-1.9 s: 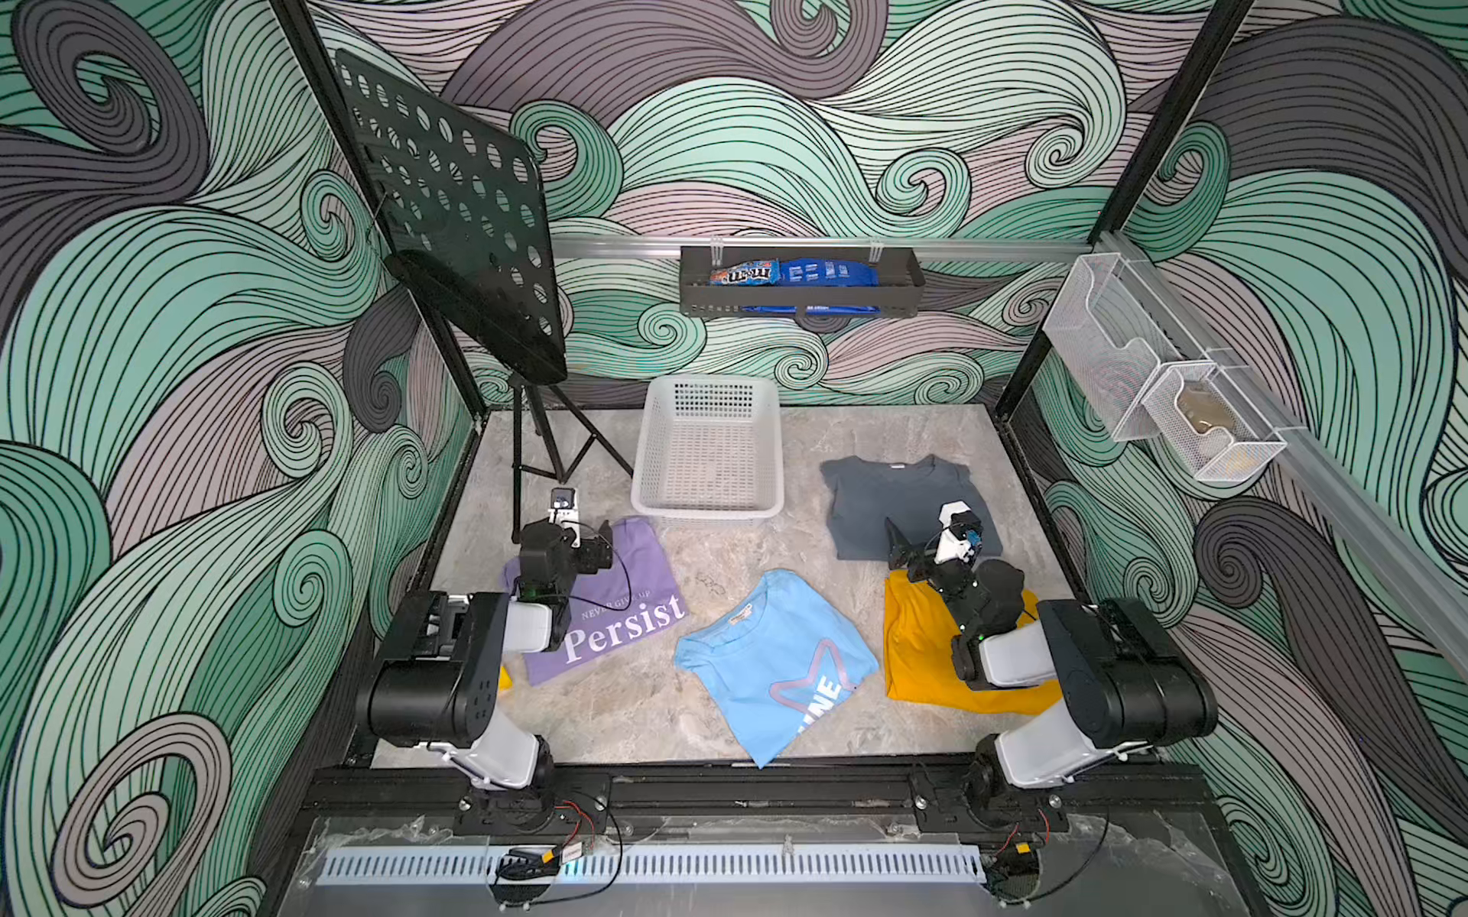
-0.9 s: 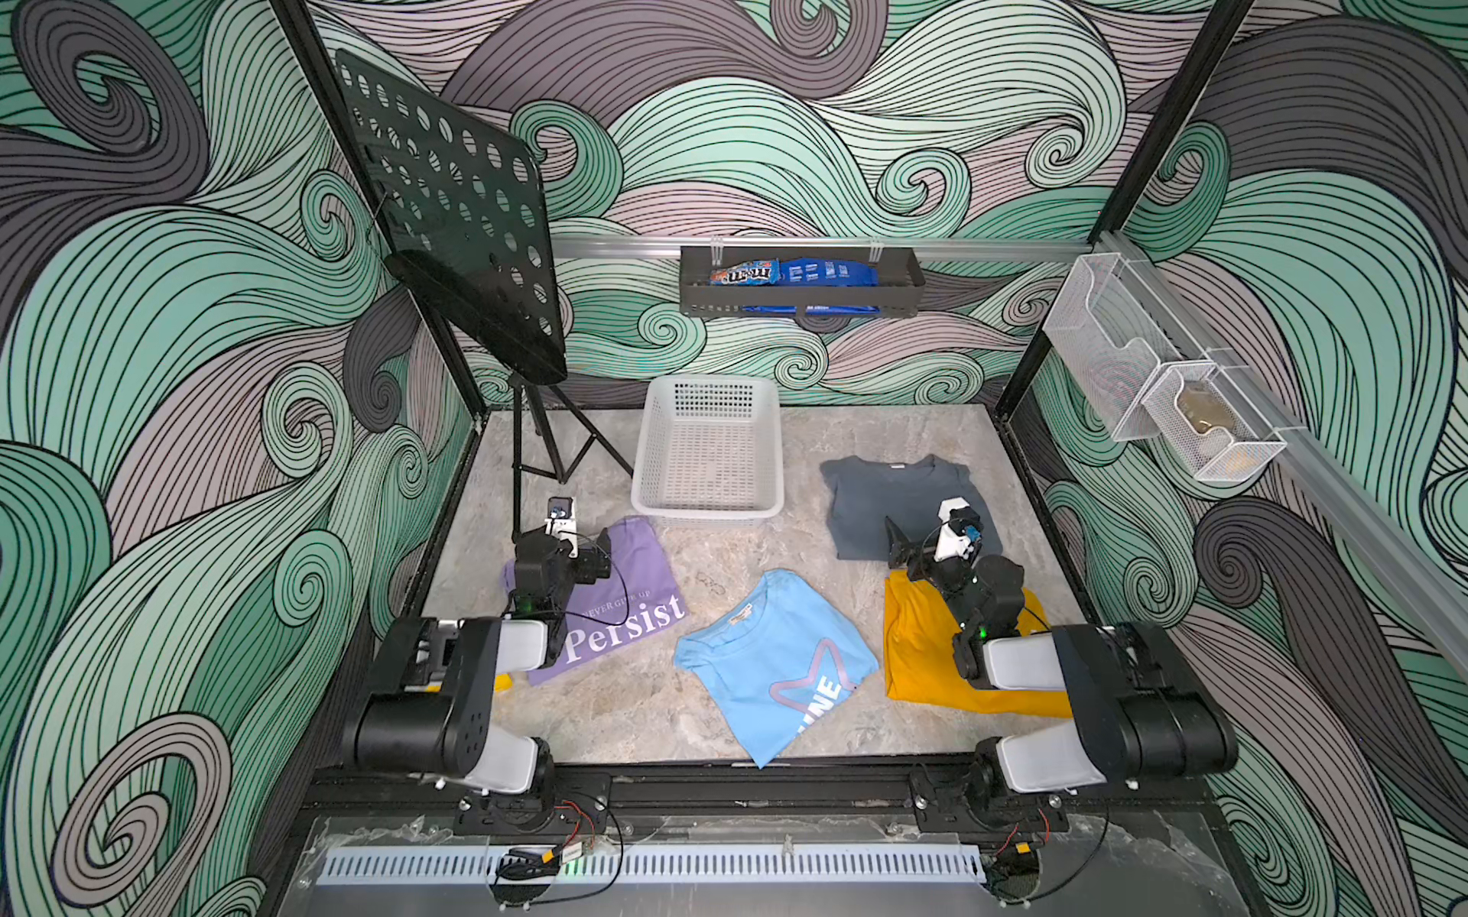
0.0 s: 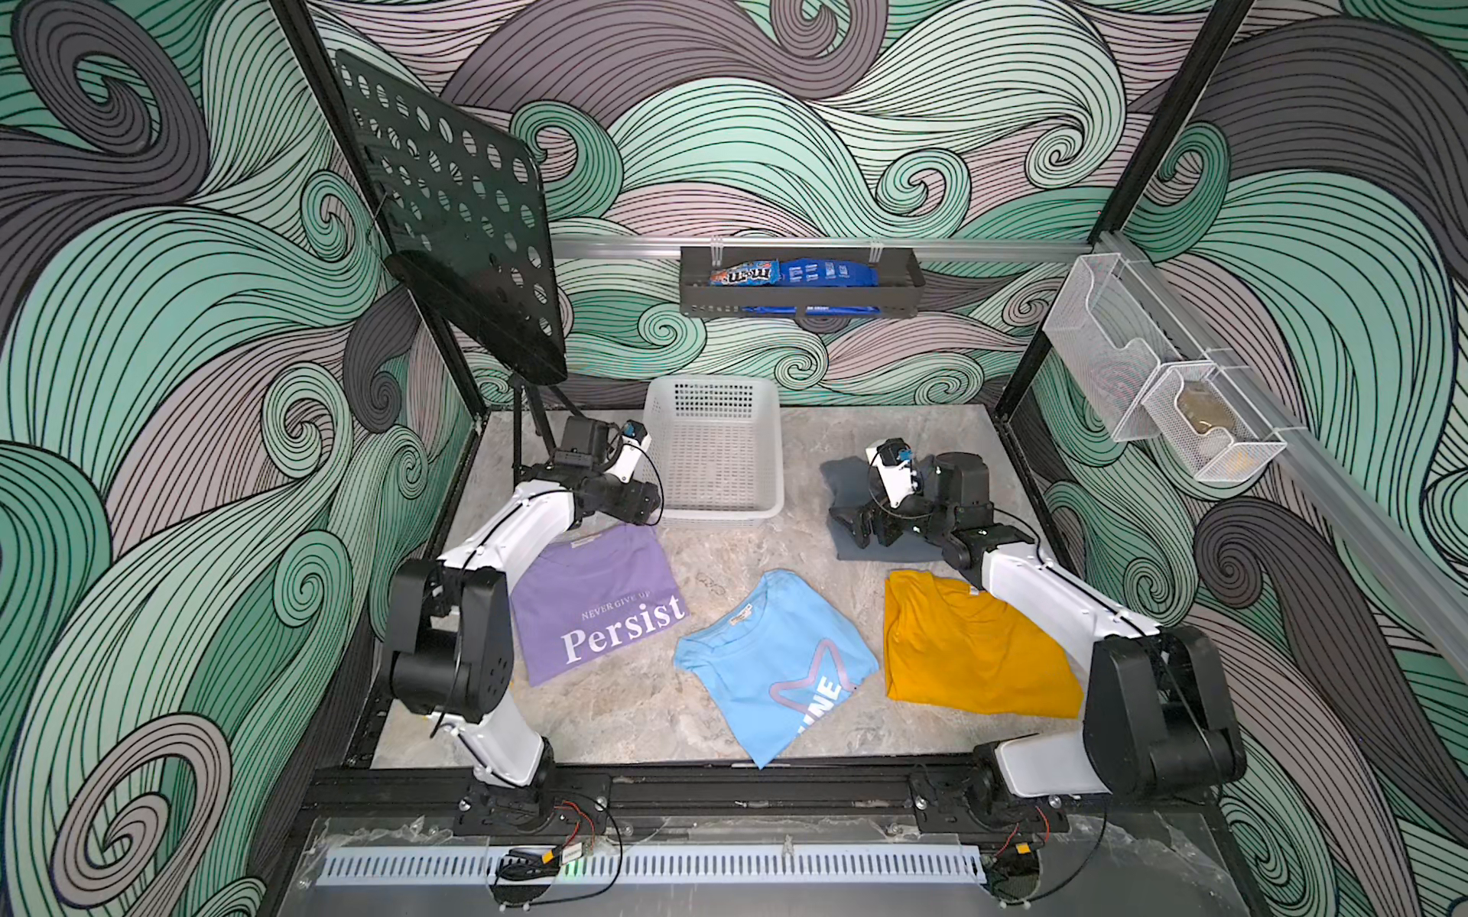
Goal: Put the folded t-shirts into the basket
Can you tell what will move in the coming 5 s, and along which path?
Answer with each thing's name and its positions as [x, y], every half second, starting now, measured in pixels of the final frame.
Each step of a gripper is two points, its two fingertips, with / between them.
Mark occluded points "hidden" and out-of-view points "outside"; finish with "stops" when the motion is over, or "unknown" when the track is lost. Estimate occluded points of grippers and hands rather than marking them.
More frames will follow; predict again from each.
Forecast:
white plastic basket: [709, 449] [723, 458] [737, 471] [743, 479] stops
robot's left gripper: [622, 489]/[658, 503] [643, 494]/[657, 499] [651, 494]/[659, 497] [646, 470]/[653, 474] [649, 466]/[653, 472] [639, 451]/[657, 470] [628, 497]/[655, 522] [678, 627]/[690, 666] [710, 623]/[722, 667] [709, 615]/[723, 659] [720, 632]/[722, 642]
robot's right gripper: [831, 511]/[867, 483] [828, 523]/[862, 495] [830, 526]/[863, 498] [832, 528]/[863, 499] [831, 535]/[860, 504] [806, 598]/[819, 560] [793, 653]/[796, 616] [824, 637]/[834, 603] [818, 601]/[837, 572] [814, 610]/[832, 584] [816, 601]/[820, 595]

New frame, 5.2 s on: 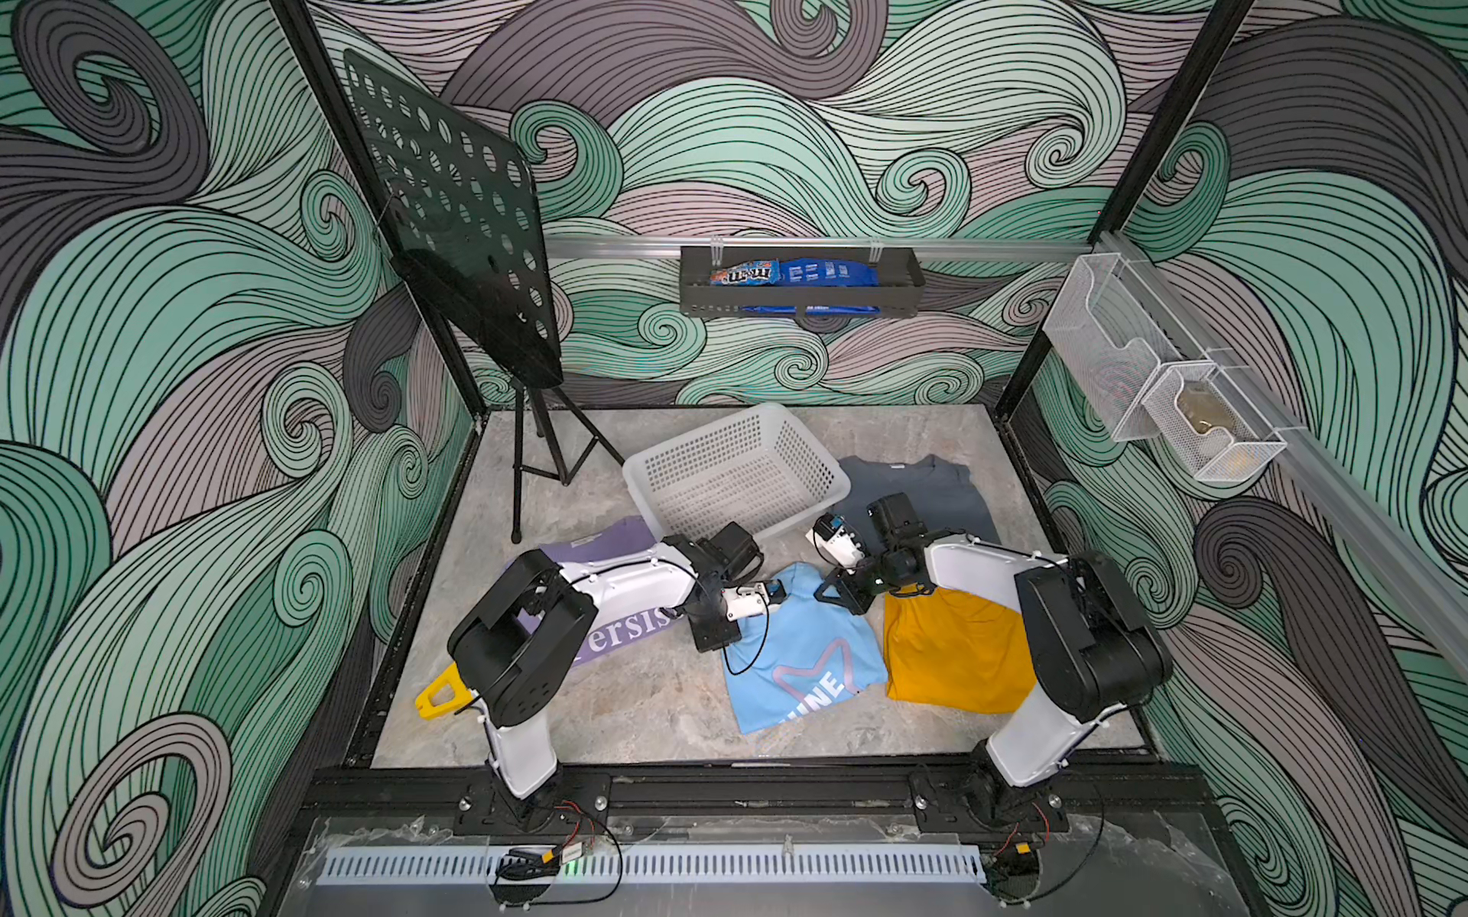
light blue t-shirt: [798, 649] [792, 565] [779, 483] [756, 472] [749, 482] [746, 490] [735, 493] stops
yellow t-shirt: [975, 644] [975, 644] [975, 644] [975, 644] [975, 644] [975, 644] [975, 644] [975, 644] [975, 644] [908, 644] [838, 656]
robot's left gripper: [721, 634]/[722, 637] [723, 599]/[724, 604] [702, 489]/[704, 493] [683, 461]/[685, 465] [692, 493]/[694, 496] [682, 491]/[686, 497] [666, 468]/[684, 492] [634, 473]/[665, 510] [622, 529]/[660, 576] [617, 515]/[657, 560] [624, 527]/[659, 573]
robot's right gripper: [817, 596]/[819, 593] [828, 553]/[830, 549] [815, 440]/[817, 435] [771, 416]/[773, 413] [770, 433]/[772, 431] [768, 450]/[772, 447] [760, 435]/[774, 425] [801, 456]/[823, 429] [899, 617]/[922, 588] [843, 647]/[850, 614] [746, 637]/[747, 605]

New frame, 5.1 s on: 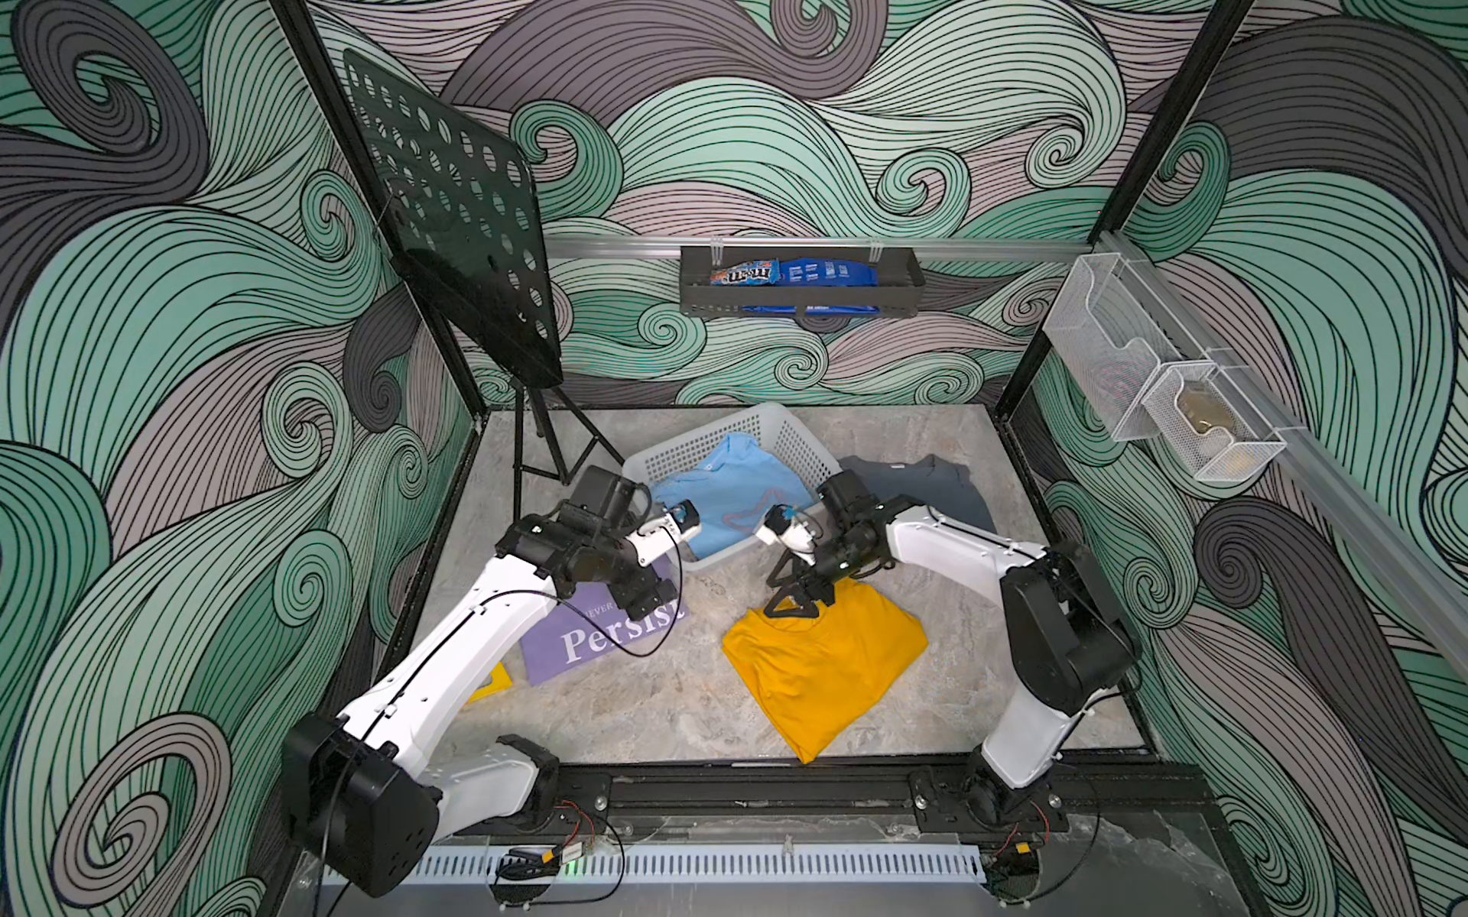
yellow t-shirt: [823, 658] [825, 656] [822, 661] [819, 665] [819, 665] [818, 663] [816, 655] [810, 617] [798, 534] [763, 464] [754, 467]
robot's left gripper: [648, 547]/[675, 596] [757, 652]/[749, 692] [735, 615]/[728, 650] [731, 617]/[739, 665] [718, 612]/[734, 665] [720, 626]/[732, 665] [729, 641]/[730, 646] [728, 619]/[729, 625] [723, 537]/[725, 543] [693, 456]/[696, 461] [694, 474]/[697, 479]
robot's right gripper: [767, 614]/[770, 586] [870, 611]/[884, 595] [882, 666]/[890, 645] [844, 605]/[860, 579] [831, 605]/[850, 580] [833, 611]/[848, 590] [834, 603]/[835, 601] [840, 576]/[842, 574] [839, 487]/[841, 484] [791, 397]/[793, 394] [777, 416]/[779, 414]

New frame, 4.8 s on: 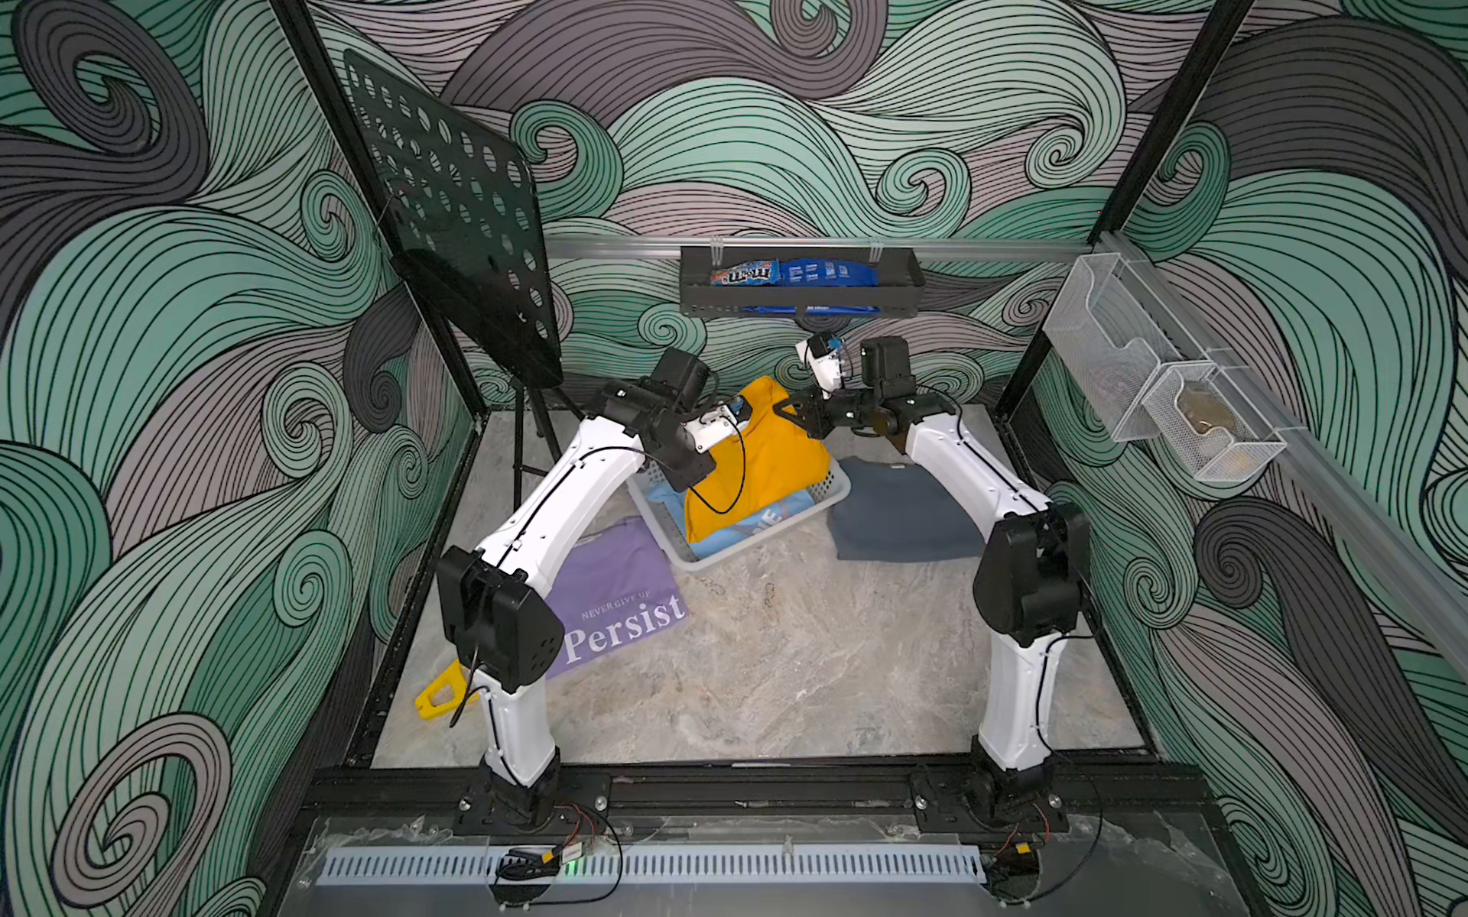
yellow t-shirt: [752, 461] [757, 479] [752, 487] stops
dark grey t-shirt: [908, 509] [908, 509] [908, 509] [908, 509] [908, 509] [908, 509] [908, 509] [909, 509] [910, 512] [905, 566] [854, 626]
robot's left gripper: [694, 464]/[697, 468] [697, 487]/[700, 492] [684, 477]/[687, 481] [659, 469]/[672, 487] [664, 464]/[684, 491] [676, 490]/[693, 512] [675, 468]/[701, 499] [652, 508]/[680, 545] [647, 512]/[675, 549] [635, 517]/[663, 556] [645, 529]/[673, 569]
robot's right gripper: [776, 407]/[778, 405] [778, 426]/[780, 424] [775, 443]/[778, 442] [759, 434]/[774, 426] [770, 424]/[786, 410] [818, 465]/[834, 451] [863, 519]/[889, 496] [844, 567]/[861, 535] [861, 559]/[865, 552] [857, 633]/[857, 629] [808, 701]/[803, 667]

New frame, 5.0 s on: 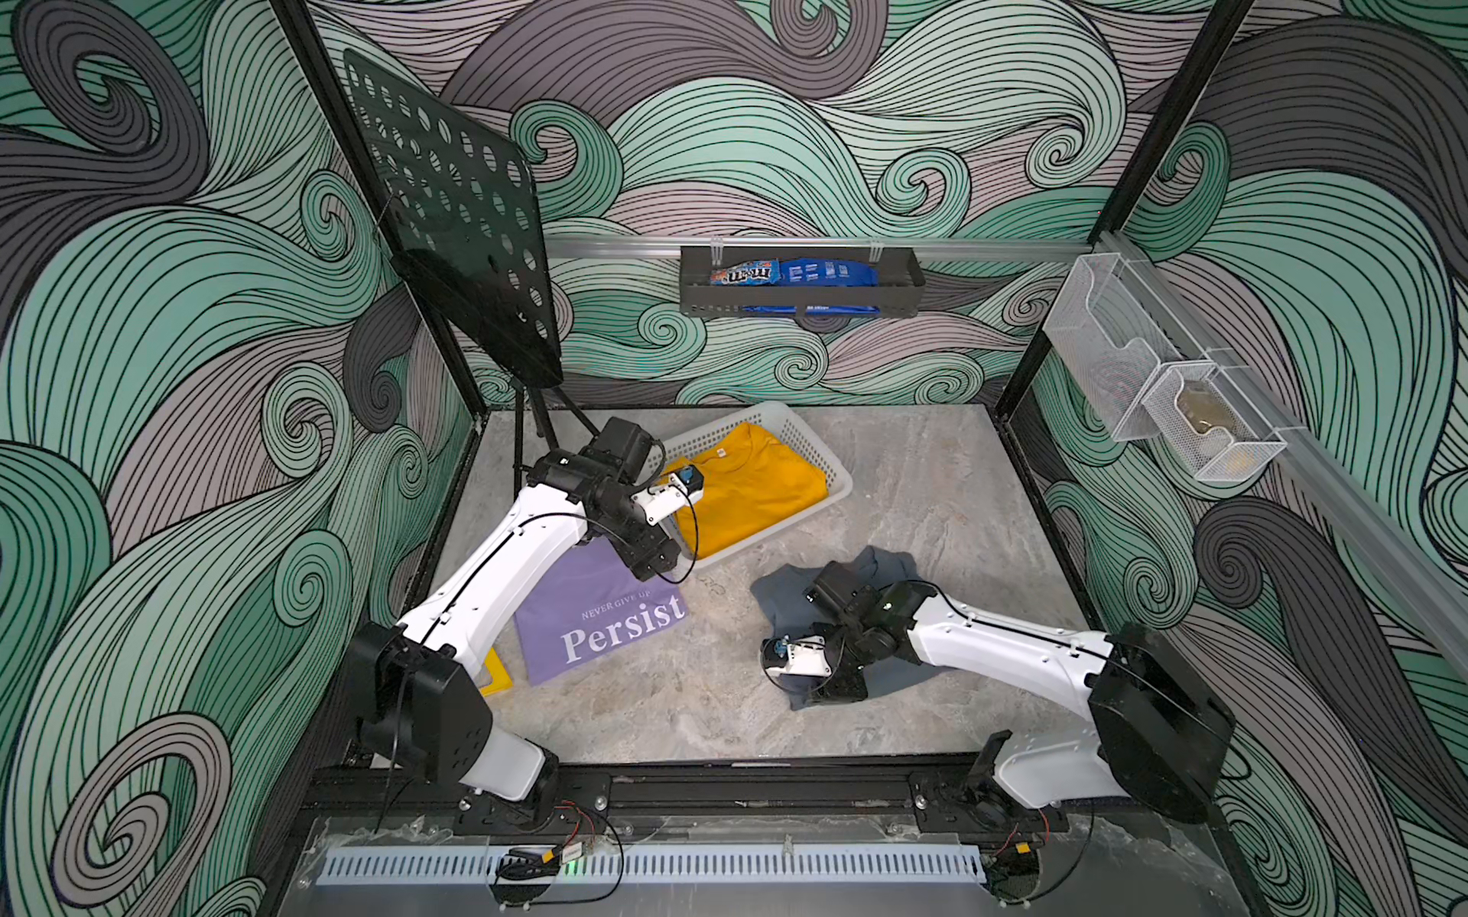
dark grey t-shirt: [853, 626] [862, 628] [862, 628] [862, 628] [862, 626] [862, 618] [849, 573] [810, 505] [749, 455] [743, 463] [747, 476]
robot's left gripper: [642, 527]/[671, 566] [730, 582]/[745, 631] [766, 576]/[786, 621] [762, 585]/[784, 629] [765, 596]/[783, 628] [780, 614]/[781, 616] [774, 577]/[775, 580] [723, 498]/[725, 501] [678, 457]/[680, 460] [684, 474]/[687, 477] [700, 493]/[702, 496]
robot's right gripper: [808, 702]/[802, 671] [882, 571]/[897, 547] [908, 552]/[935, 539] [887, 575]/[911, 560] [883, 576]/[894, 568] [892, 571]/[895, 568] [903, 515]/[906, 511] [857, 433]/[859, 428] [789, 393]/[792, 389] [776, 400]/[779, 397] [782, 416]/[785, 413]

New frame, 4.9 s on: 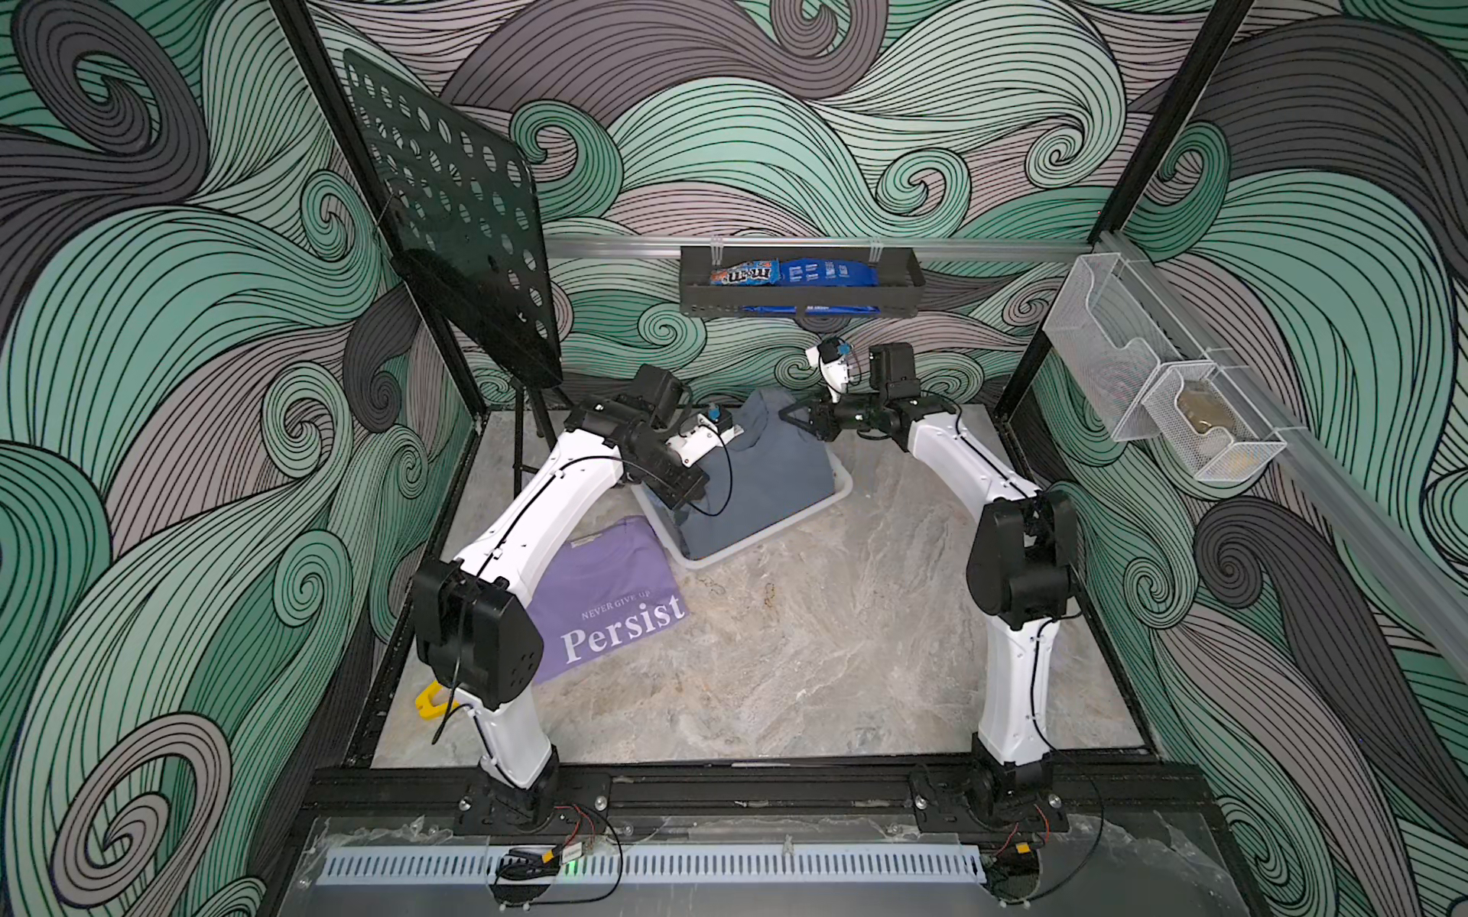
white plastic basket: [739, 484] [739, 484] [739, 484] [739, 484] [739, 484] [739, 484] [739, 484] [739, 484] [739, 484] [764, 475] [803, 454]
dark grey t-shirt: [748, 475] [746, 480] [744, 483] [741, 484] [741, 484] [741, 484] [741, 484] [741, 484] [741, 484] [764, 477] [801, 456]
robot's left gripper: [697, 492]/[700, 494] [687, 493]/[689, 495] [657, 476]/[675, 494] [655, 454]/[680, 480] [673, 476]/[691, 494] [666, 471]/[692, 496] [638, 495]/[670, 533] [613, 583]/[636, 628] [618, 583]/[639, 624] [619, 595]/[638, 634] [655, 604]/[667, 636]
robot's right gripper: [782, 413]/[785, 411] [781, 420]/[784, 418] [764, 421]/[780, 412] [767, 424]/[781, 412] [751, 446]/[762, 437] [757, 449]/[772, 438] [786, 445]/[810, 418] [814, 497]/[846, 469] [810, 452]/[833, 442] [838, 449]/[848, 449] [871, 446]/[890, 449]

